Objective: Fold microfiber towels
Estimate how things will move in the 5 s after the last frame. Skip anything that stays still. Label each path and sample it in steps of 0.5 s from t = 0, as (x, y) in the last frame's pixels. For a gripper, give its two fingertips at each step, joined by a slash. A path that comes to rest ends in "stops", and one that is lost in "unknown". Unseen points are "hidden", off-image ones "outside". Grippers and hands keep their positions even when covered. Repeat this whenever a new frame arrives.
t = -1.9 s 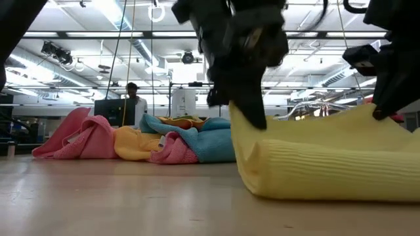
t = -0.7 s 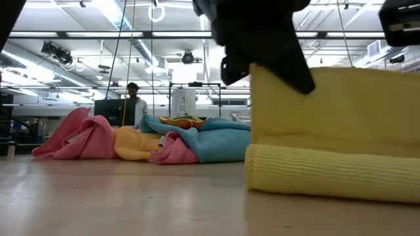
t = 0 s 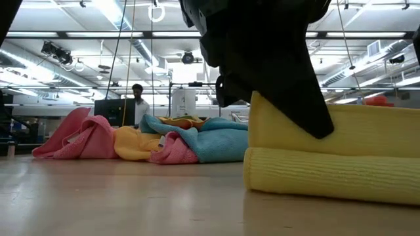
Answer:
yellow microfiber towel: (345, 152) (346, 164) (348, 172) (348, 173) (348, 171) (348, 169) (347, 170) (347, 170) (341, 171) stops
robot's left gripper: (325, 135)/(328, 133) (324, 178)/(332, 177) (317, 175)/(337, 173) (317, 175)/(337, 173) (363, 94)/(413, 55) (308, 176)/(332, 177) (303, 179)/(323, 182) (303, 181)/(323, 184) (313, 140)/(334, 133) (339, 111)/(361, 90) (283, 159)/(289, 158)
robot's right gripper: outside outside outside outside outside outside outside outside outside (417, 125)/(391, 127) outside/(419, 159)

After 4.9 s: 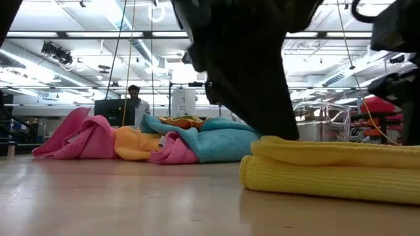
yellow microfiber towel: (341, 172) (348, 170) (355, 168) (358, 168) (358, 168) (358, 168) (356, 168) (360, 165) (366, 156) (371, 155) (375, 157)
robot's left gripper: (285, 148)/(293, 144) (293, 168)/(299, 169) (322, 146)/(327, 146) (343, 113)/(349, 110) (347, 111)/(353, 107) (346, 112)/(351, 109) (355, 88)/(361, 84) (383, 65)/(394, 55) (365, 59)/(372, 55) outside (412, 175)/outside
robot's right gripper: outside/(412, 157) outside outside outside outside outside outside outside outside outside outside

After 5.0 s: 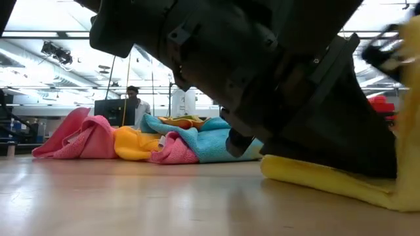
yellow microfiber towel: (375, 157) (371, 152) (367, 151) (364, 149) (356, 148) (342, 146) (337, 152) (331, 151) (329, 155) (324, 156) (327, 160)
robot's left gripper: (412, 175)/outside outside (315, 165)/(320, 165) (276, 152)/(279, 152) (284, 168)/(287, 169) (284, 170)/(285, 170) (284, 170)/(285, 170) (287, 169)/(288, 169) (292, 165)/(295, 165) (326, 38)/(329, 34) (279, 142)/(282, 142)
robot's right gripper: outside (383, 110)/(378, 111) (400, 108)/(394, 110) (419, 102)/(413, 103) (371, 106)/(367, 107) (330, 118)/(327, 119) (317, 136)/(312, 138) (296, 125)/(276, 130) (287, 157)/(268, 156) (284, 156)/(267, 157) (296, 154)/(277, 157)

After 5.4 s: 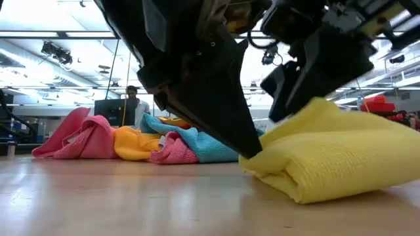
yellow microfiber towel: (333, 153) (328, 152) (308, 157) (302, 154) (304, 153) (308, 148) (303, 148) (294, 149) (294, 149) (294, 150) (297, 151)
robot's left gripper: (256, 155)/(258, 155) (264, 149)/(265, 149) (276, 141)/(279, 140) (281, 117)/(283, 117) (299, 98)/(306, 96) (269, 129)/(270, 129) (275, 120)/(276, 120) (277, 80)/(280, 77) (264, 62)/(268, 55) (272, 123)/(276, 122) (270, 130)/(273, 129)
robot's right gripper: (292, 109)/(275, 118) (360, 60)/(324, 75) (302, 124)/(286, 131) (302, 129)/(282, 140) (311, 146)/(294, 158) (319, 110)/(298, 125) (283, 128)/(273, 136) (280, 139)/(271, 144) (280, 140)/(272, 146) (282, 138)/(273, 144) (275, 127)/(265, 134)

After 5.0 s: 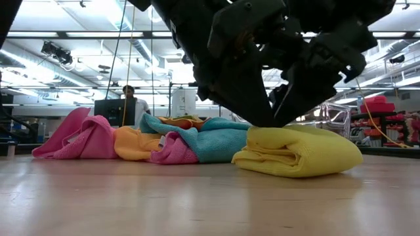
yellow microfiber towel: (297, 151) (301, 151) (311, 154) (309, 139) (302, 76) (275, 66) (289, 107) (301, 131) (306, 139) (318, 143) (319, 142)
clear plastic bin: (292, 130) (292, 130) (292, 130) (292, 130) (292, 130) (292, 130) (293, 130) (296, 130) (303, 129) (309, 129) (309, 129)
folded orange towel: hidden hidden hidden hidden (273, 142) (273, 142) (273, 142) (275, 142) (281, 142) (285, 142) (285, 142)
robot's left gripper: (270, 130)/(273, 129) (270, 130)/(272, 129) (270, 130)/(272, 129) (251, 107)/(252, 106) (243, 91)/(244, 90) (259, 80)/(260, 78) (268, 76)/(271, 73) (253, 43)/(253, 42) (242, 77)/(242, 76) stops
robot's right gripper: (275, 128)/(265, 134) (285, 124)/(267, 139) (300, 157)/(279, 168) (295, 155)/(293, 156) (282, 85)/(281, 87) (271, 66)/(271, 67) (300, 112)/(301, 112) (307, 133)/(308, 134) (314, 144)/(316, 145) (322, 137)/(333, 140) (303, 116)/(312, 121)

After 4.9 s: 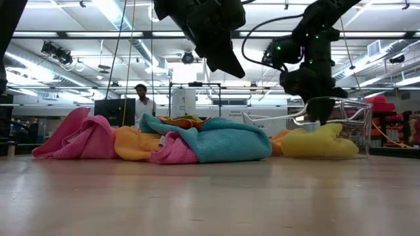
yellow microfiber towel: (319, 142) (319, 142) (322, 141) (326, 142) (332, 143) (334, 144) (334, 142) stops
robot's left gripper: (243, 76)/(243, 75) (242, 77)/(242, 76) (243, 76)/(243, 75) (242, 77)/(242, 76) (242, 77)/(242, 76) (242, 77)/(242, 76) (242, 77)/(242, 76) (237, 80)/(237, 80) (226, 79)/(225, 76) (212, 122)/(210, 118) (215, 120)/(216, 116)
robot's right gripper: (313, 121)/(322, 124) (299, 127)/(305, 132) (309, 138)/(311, 139) (337, 131)/(338, 131) (339, 135)/(340, 135) (338, 148)/(339, 148) (333, 134)/(340, 136) (322, 122)/(328, 124) (265, 83)/(269, 89) (250, 92)/(252, 99) (257, 100)/(259, 107)

